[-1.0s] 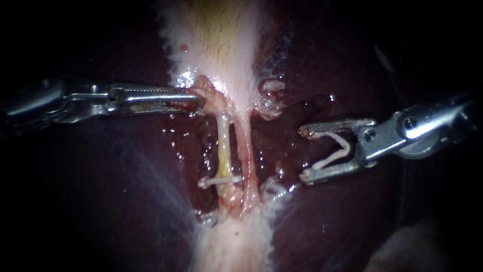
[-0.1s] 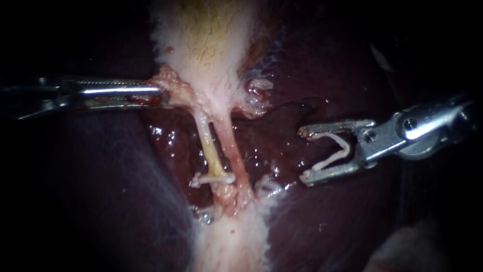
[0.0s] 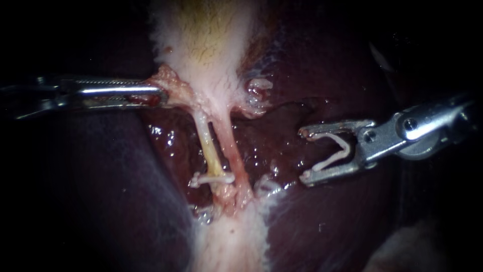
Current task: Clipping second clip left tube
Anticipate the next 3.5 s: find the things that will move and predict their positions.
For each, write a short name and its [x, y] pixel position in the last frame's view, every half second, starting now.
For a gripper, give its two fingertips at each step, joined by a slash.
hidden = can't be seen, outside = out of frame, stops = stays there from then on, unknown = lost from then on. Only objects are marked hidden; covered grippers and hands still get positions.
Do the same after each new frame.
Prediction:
white surgical clip: [330, 153] [299, 169] [255, 178] [238, 176] [225, 177] [214, 182] [205, 194] [202, 205]
right gripper: [299, 132]/[300, 180] [271, 151]/[269, 198] [231, 161]/[227, 204] [218, 159]/[212, 199] [205, 162]/[200, 200] [193, 168]/[190, 205] [181, 180]/[178, 218] [176, 191]/[175, 229]

